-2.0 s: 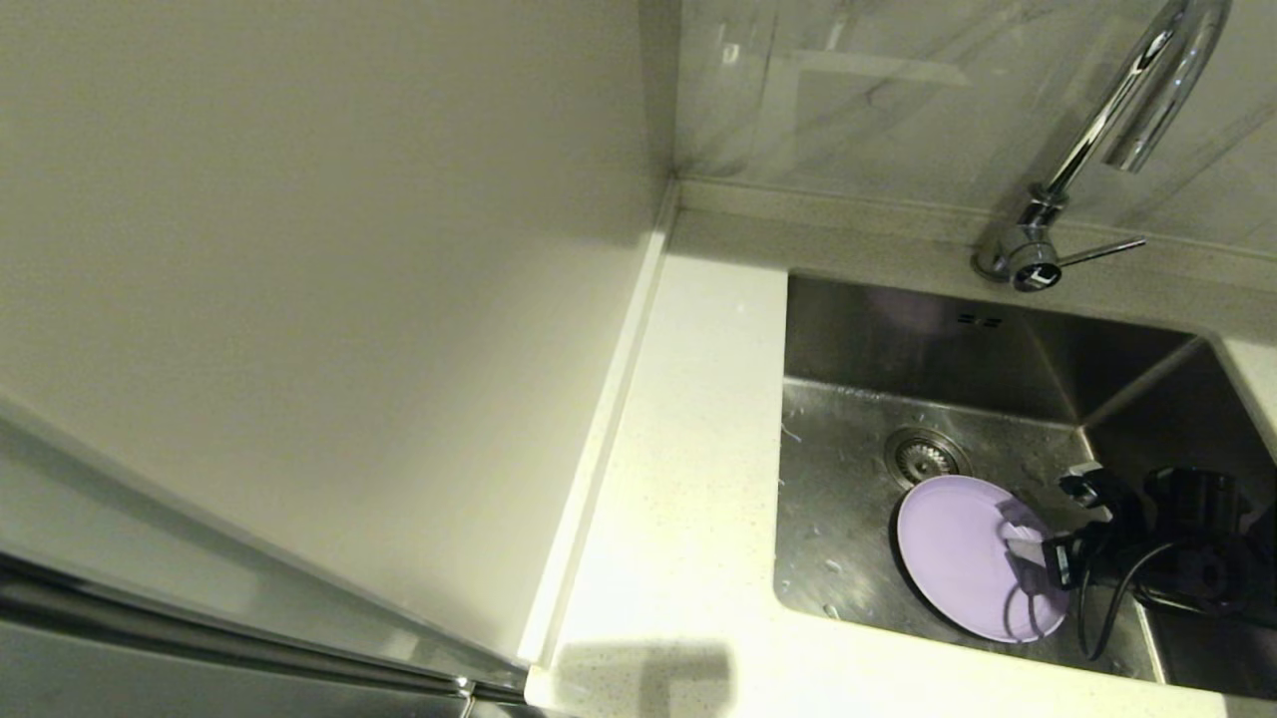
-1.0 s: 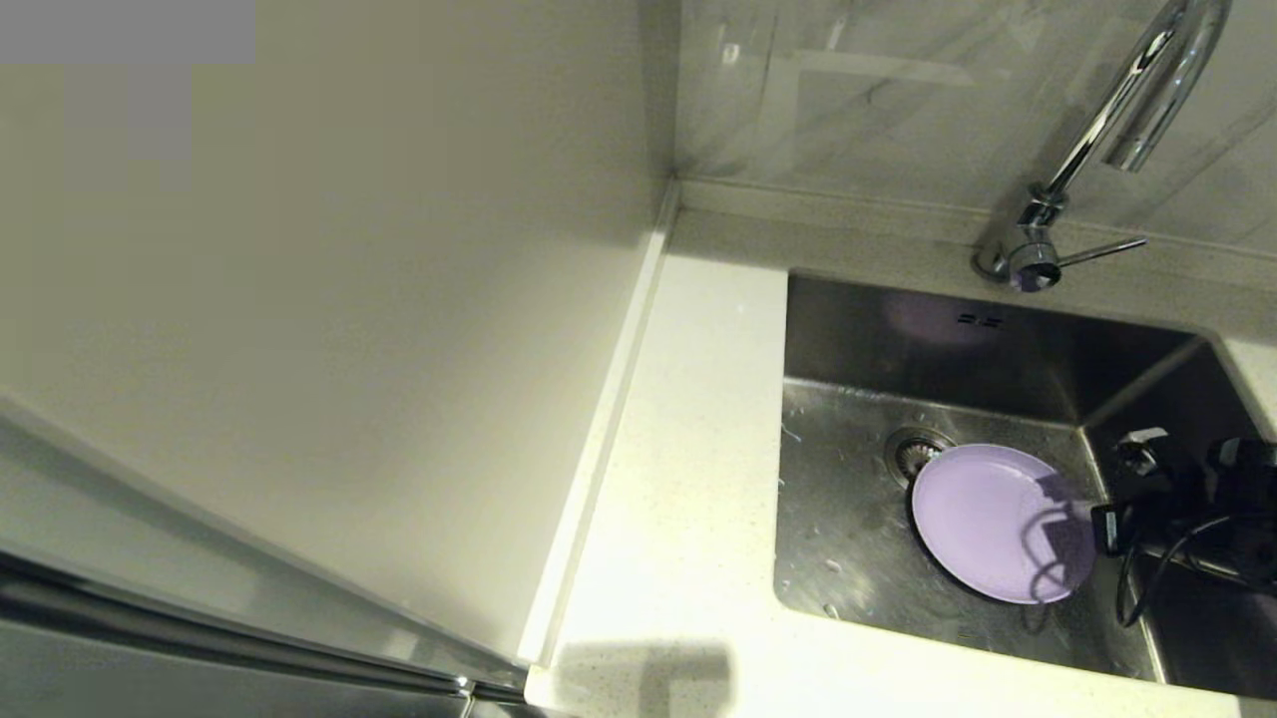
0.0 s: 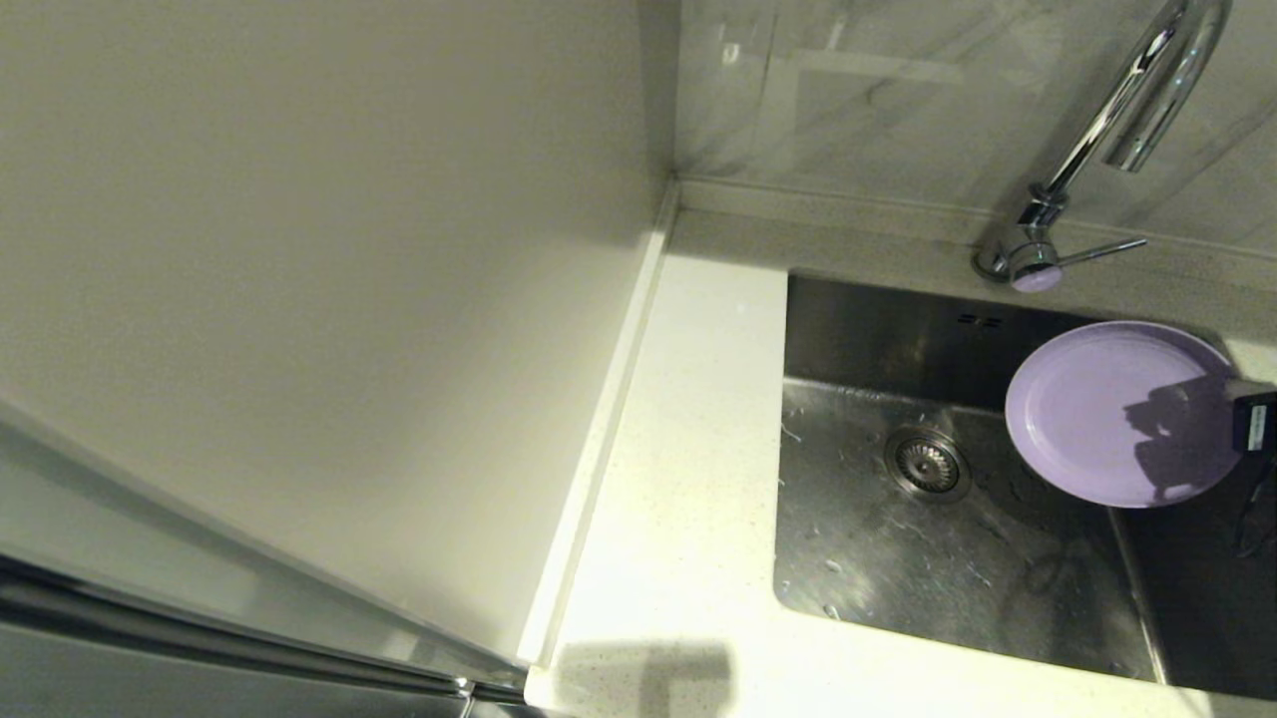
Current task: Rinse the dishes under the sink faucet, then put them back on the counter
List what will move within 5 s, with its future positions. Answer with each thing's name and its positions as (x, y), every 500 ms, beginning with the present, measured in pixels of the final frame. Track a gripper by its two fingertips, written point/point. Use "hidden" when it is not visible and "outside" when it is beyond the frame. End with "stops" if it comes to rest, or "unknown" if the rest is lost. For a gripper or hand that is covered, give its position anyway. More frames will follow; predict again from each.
purple plate: (1127, 413) (1215, 274) (1267, 277) (1275, 359) hidden hidden hidden hidden hidden hidden hidden
robot's right gripper: (1231, 388)/(1234, 388) outside outside outside outside (1025, 229)/outside outside stops

